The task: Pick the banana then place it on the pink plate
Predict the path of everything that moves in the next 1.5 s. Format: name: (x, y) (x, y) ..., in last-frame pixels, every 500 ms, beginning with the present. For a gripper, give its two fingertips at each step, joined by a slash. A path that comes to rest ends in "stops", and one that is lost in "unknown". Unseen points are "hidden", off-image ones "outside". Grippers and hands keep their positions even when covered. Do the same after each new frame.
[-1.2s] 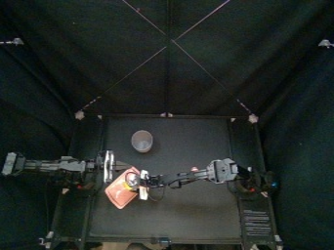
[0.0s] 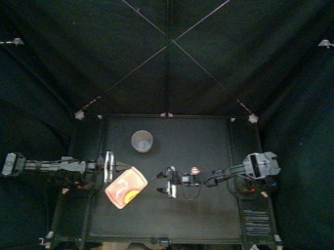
right gripper: (153, 189)/(152, 179) (164, 183)/(164, 172) stops

